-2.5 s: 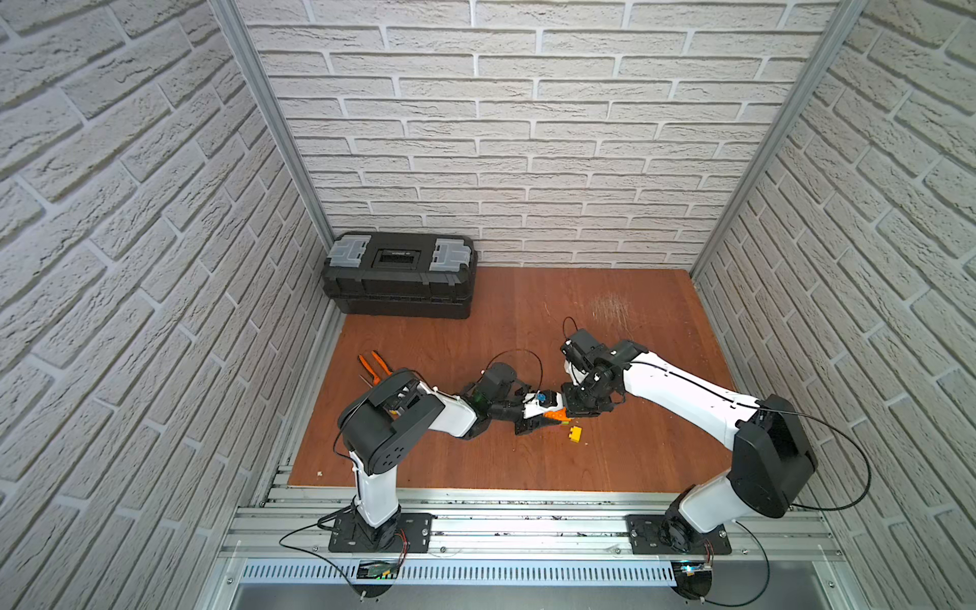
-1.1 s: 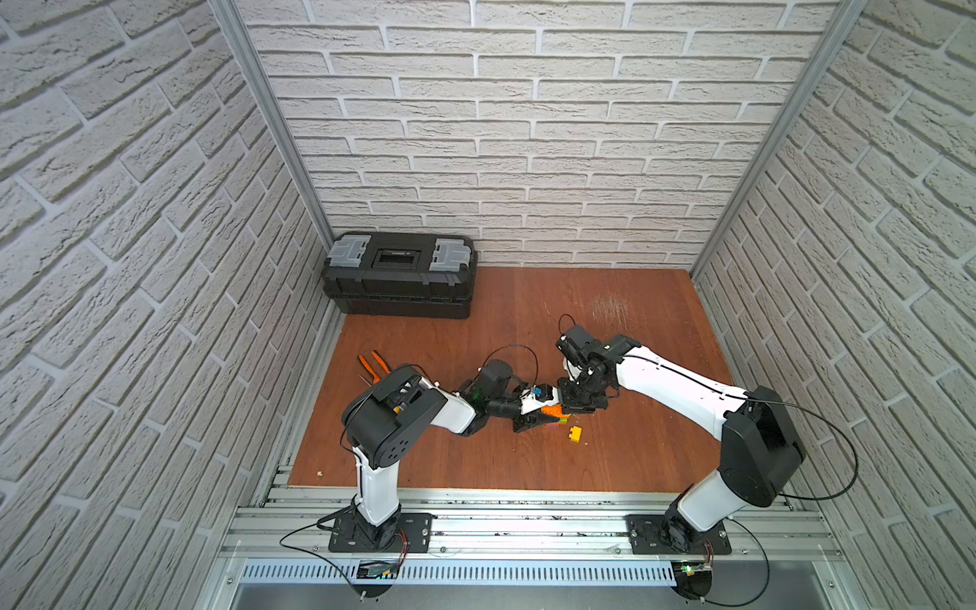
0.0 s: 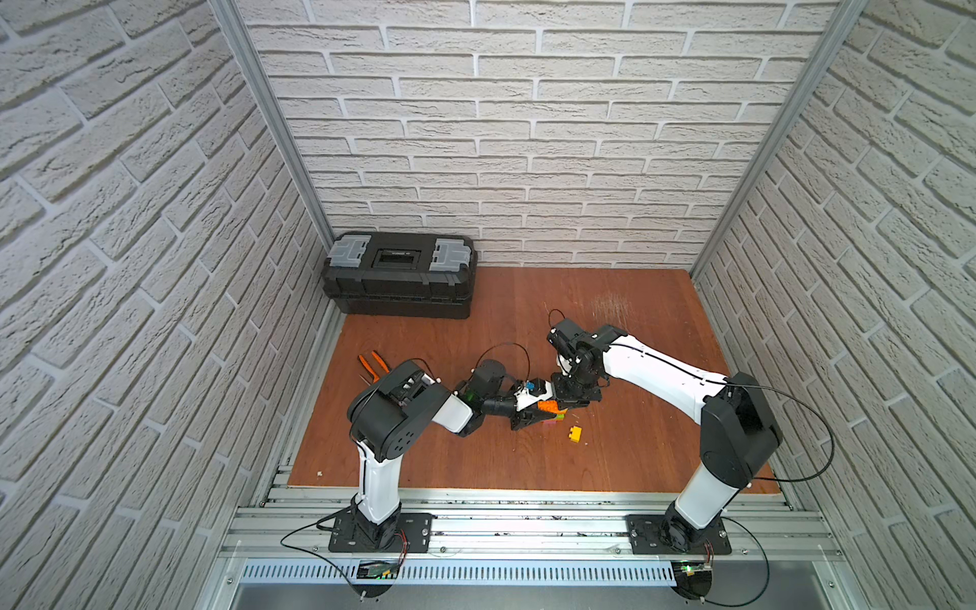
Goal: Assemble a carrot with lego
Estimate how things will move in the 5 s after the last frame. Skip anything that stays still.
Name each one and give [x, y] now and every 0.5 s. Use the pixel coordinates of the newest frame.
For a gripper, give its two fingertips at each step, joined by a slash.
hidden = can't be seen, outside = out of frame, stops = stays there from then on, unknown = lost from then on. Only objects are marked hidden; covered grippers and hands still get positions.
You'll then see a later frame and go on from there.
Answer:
small yellow lego brick: [560, 413] [560, 412] [560, 412] [558, 415] [552, 431] [541, 466] [538, 476] stops
robot's left gripper: [553, 404]/[554, 418] [552, 404]/[553, 417] [552, 404]/[553, 418] [551, 405]/[552, 419] [550, 406]/[550, 420] [550, 405]/[550, 419] [558, 406]/[559, 419] [561, 405]/[561, 418] [547, 405]/[552, 440] [529, 384]/[544, 421] [531, 386]/[544, 421]
robot's right gripper: [560, 410]/[565, 410] [558, 410]/[573, 409] [556, 410]/[580, 406] [553, 410]/[577, 407] [551, 411]/[578, 408] [535, 409]/[559, 410] [554, 377]/[576, 377] [563, 382]/[584, 381] [578, 389]/[601, 388] [591, 383]/[613, 381] [597, 404]/[618, 401]

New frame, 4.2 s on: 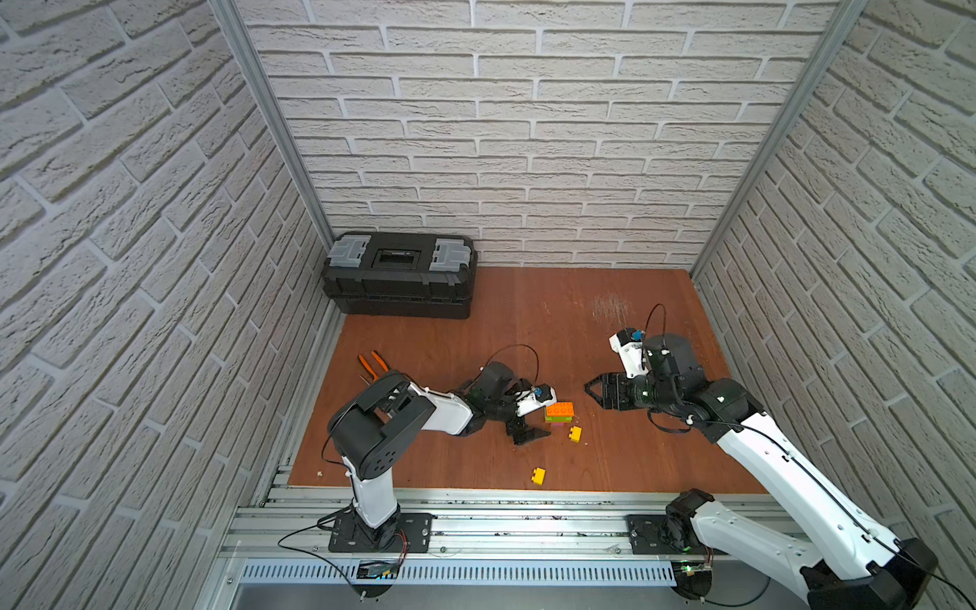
robot's left gripper: [542, 398]/[549, 435] [527, 362]/[545, 398] [539, 396]/[549, 433] [552, 386]/[561, 425] [546, 394]/[556, 431] [508, 379]/[530, 418] [447, 385]/[481, 416] [446, 395]/[481, 418] [437, 401]/[473, 414] stops
robot's right gripper: [586, 387]/[608, 386] [597, 387]/[619, 384] [595, 410]/[614, 408] [595, 432]/[609, 432] [589, 444]/[599, 444] [545, 456]/[567, 451] [531, 468]/[553, 462] [529, 475]/[550, 473] [533, 477]/[548, 477] [533, 474]/[546, 473] [538, 470]/[544, 469]

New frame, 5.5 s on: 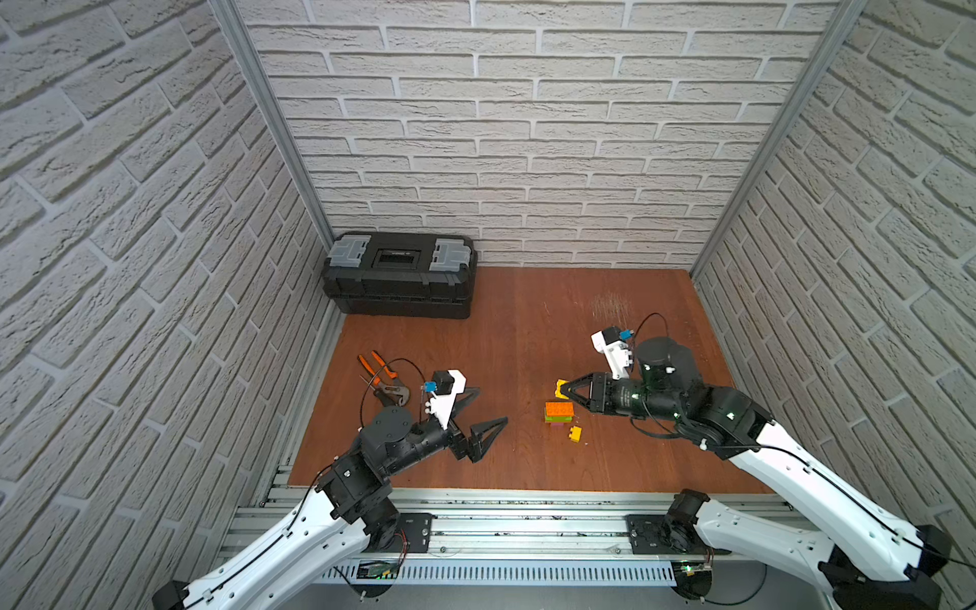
small yellow lego brick: [561, 389] [540, 399] [534, 420] [534, 423] [536, 424] [536, 424] [535, 424] [536, 424] [540, 425] [543, 426] [547, 428]
robot's left gripper: [481, 391]/[507, 420] [527, 382]/[547, 431] [537, 393]/[550, 438] [539, 409]/[548, 446] [533, 413]/[540, 442] [534, 409]/[543, 448] [535, 410]/[544, 447] [538, 415]/[543, 439] [541, 415]/[546, 436] [542, 417]/[547, 437] [547, 420]/[552, 439]
robot's right gripper: [561, 390]/[565, 391] [543, 396]/[545, 397] [536, 419]/[537, 420] [536, 421]/[537, 422] [539, 423]/[540, 423] [538, 422]/[539, 422] [538, 423]/[538, 424] [538, 425]/[538, 425] [539, 424]/[540, 426] [545, 415]/[553, 417] [550, 430]/[564, 430]

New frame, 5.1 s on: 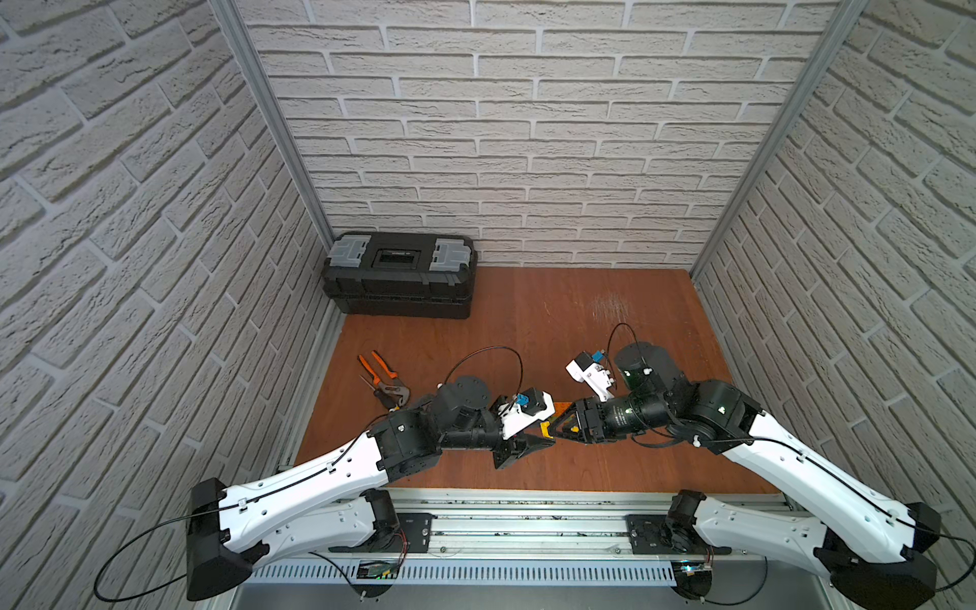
small yellow lego brick: [547, 429] [548, 433] [549, 436] [550, 435] [551, 435] [560, 440] [573, 437] [581, 419] stops
robot's left gripper: [548, 423]/[552, 442] [551, 430]/[556, 447] [546, 435]/[551, 452] [550, 431]/[555, 449] [549, 430]/[554, 448] [549, 417]/[558, 451] [519, 393]/[539, 436] [523, 385]/[532, 424] [544, 390]/[552, 429] [547, 392]/[556, 424] [556, 394]/[563, 423]
robot's right gripper: [549, 431]/[563, 431] [544, 437]/[555, 436] [539, 439]/[550, 439] [542, 438]/[553, 437] [543, 437]/[551, 437] [555, 440]/[561, 439] [574, 428]/[580, 428] [580, 410]/[586, 409] stops

